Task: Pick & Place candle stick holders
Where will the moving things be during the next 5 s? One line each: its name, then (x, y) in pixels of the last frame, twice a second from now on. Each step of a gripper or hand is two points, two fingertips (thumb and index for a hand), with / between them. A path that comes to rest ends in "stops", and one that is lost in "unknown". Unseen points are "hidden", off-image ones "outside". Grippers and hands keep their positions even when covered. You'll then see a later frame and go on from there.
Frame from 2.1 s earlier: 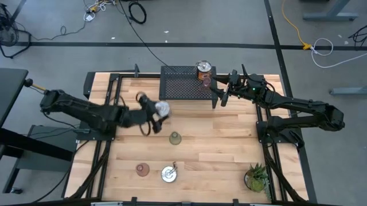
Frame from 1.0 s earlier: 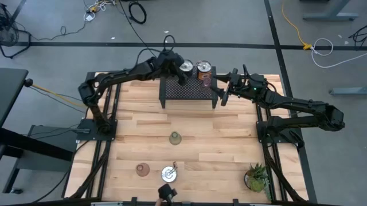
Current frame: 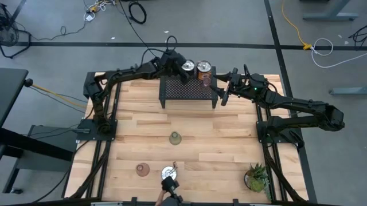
human hand: (167, 203)/(164, 191) (170, 204)/(166, 192) (170, 204)/(166, 192) (171, 204)/(168, 193) (173, 205)/(171, 194) (174, 205)/(171, 194) (174, 204)/(172, 193) (173, 203)/(171, 193) outside outside outside
robot's left gripper: (185, 63)/(193, 72) (187, 65)/(194, 75) (187, 64)/(194, 74) (187, 65)/(195, 74) (189, 64)/(197, 74) (189, 63)/(197, 73) (189, 61)/(197, 71) (190, 58)/(198, 69) (187, 63)/(193, 76) (182, 93)/(184, 108) (176, 114)/(178, 130)
robot's right gripper: (209, 86)/(213, 77) (209, 85)/(213, 76) (209, 86)/(213, 76) (209, 86)/(213, 76) (209, 86)/(213, 76) (209, 86)/(213, 77) (209, 86)/(213, 77) (209, 86)/(213, 77) (209, 86)/(213, 77) (208, 96)/(210, 86) (207, 114)/(205, 103)

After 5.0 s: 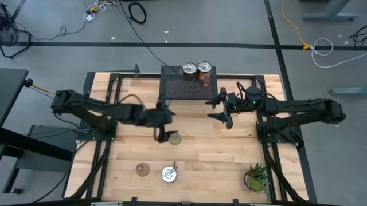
green glass candlestick holder: (175, 138) (175, 138) (175, 138) (175, 138) (175, 138) (175, 138) (175, 138) (175, 139) (176, 130) (179, 107) (187, 93)
robot's left gripper: (176, 114)/(178, 130) (167, 126)/(171, 141) (162, 126)/(167, 139) (169, 129)/(173, 144) (171, 128)/(175, 142) (174, 128)/(177, 141) (179, 130)/(182, 142) (180, 135)/(181, 139) (181, 130)/(182, 135) (186, 101)/(188, 105) (187, 85)/(190, 89)
robot's right gripper: (207, 114)/(205, 103) (207, 126)/(205, 115) (206, 125)/(206, 114) stops

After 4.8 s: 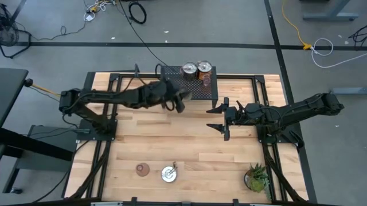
green glass candlestick holder: (186, 94) (188, 92) (191, 90) (190, 87) (190, 86) (192, 85) stops
robot's left gripper: (188, 86)/(190, 91) (191, 88)/(194, 92) (194, 85)/(196, 88) (193, 80)/(197, 84) (192, 78)/(197, 83) (193, 78)/(197, 82) (193, 76)/(197, 80) (193, 77)/(198, 81) (192, 76)/(199, 81) (191, 75)/(199, 82) (182, 82)/(188, 91)

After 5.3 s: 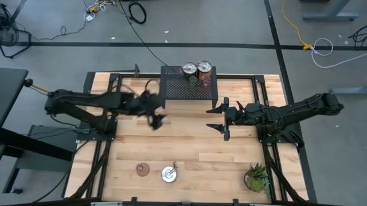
pink glass candlestick holder: (142, 169) (142, 169) (142, 169) (142, 169) (142, 169) (142, 169) (142, 169) (146, 155) (152, 131) (164, 104) (173, 89)
robot's left gripper: (163, 105)/(167, 115) (140, 140)/(145, 150) (136, 160)/(140, 170) (137, 165)/(142, 176) (139, 164)/(143, 175) (141, 163)/(147, 173) (143, 166)/(145, 171) (145, 158)/(147, 163) (151, 131)/(154, 136) (166, 100)/(170, 105) (174, 83)/(178, 86)

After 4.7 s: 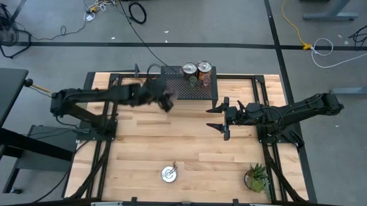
pink glass candlestick holder: (170, 93) (175, 87) (175, 85) (175, 84) (175, 84) (179, 85) stops
robot's left gripper: (169, 89)/(173, 93) (176, 84)/(180, 87) (175, 81)/(179, 84) (175, 81)/(180, 85) (177, 80)/(181, 83) (180, 82)/(184, 85) (179, 82)/(183, 85) (178, 80)/(182, 84) (177, 79)/(183, 85) (174, 78)/(180, 84) (163, 101)/(167, 108)

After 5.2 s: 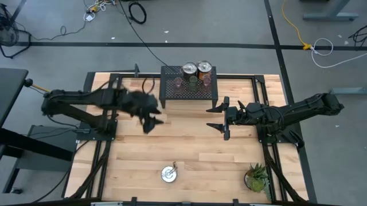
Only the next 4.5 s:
robot's left gripper: (161, 113)/(163, 122) (166, 150)/(166, 162) (169, 170)/(168, 183) (167, 170)/(166, 184) (170, 166)/(170, 180) (170, 165)/(172, 178) (169, 160)/(174, 178) (169, 161)/(176, 178) stops

